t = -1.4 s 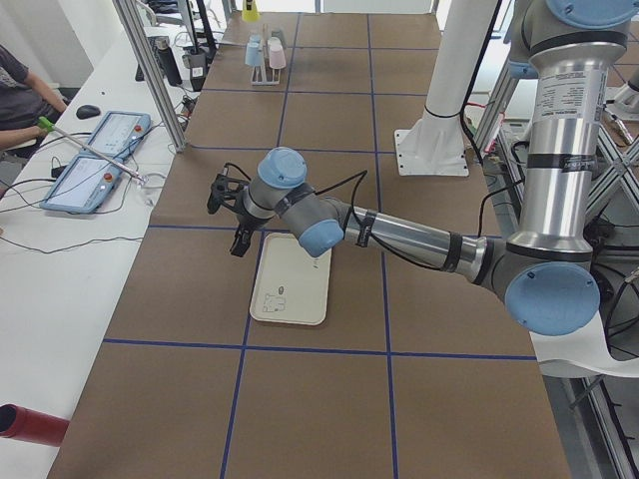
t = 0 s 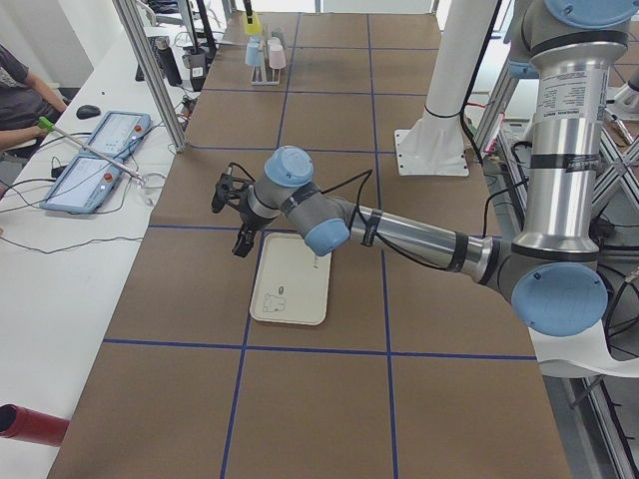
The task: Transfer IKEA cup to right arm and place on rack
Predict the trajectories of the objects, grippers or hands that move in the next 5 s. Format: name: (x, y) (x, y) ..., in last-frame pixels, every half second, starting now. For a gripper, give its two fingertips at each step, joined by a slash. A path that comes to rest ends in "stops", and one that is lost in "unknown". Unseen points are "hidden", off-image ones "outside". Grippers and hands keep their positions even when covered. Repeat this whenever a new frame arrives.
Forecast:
yellow cup: (253, 24) (254, 29) (256, 34) stops
robot's left gripper: (236, 251)/(245, 221) (237, 248)/(246, 218) (236, 248)/(246, 217) (237, 247)/(246, 217) (237, 245)/(247, 216) (236, 268)/(249, 239) (249, 299)/(261, 268) (278, 320)/(286, 285) (293, 329)/(299, 294) stops
robot's right gripper: (253, 26)/(251, 20) (255, 31)/(253, 25) (257, 35)/(255, 29) (258, 37)/(255, 29) (253, 28)/(250, 20) (258, 6)/outside (288, 3)/outside (305, 5)/outside stops

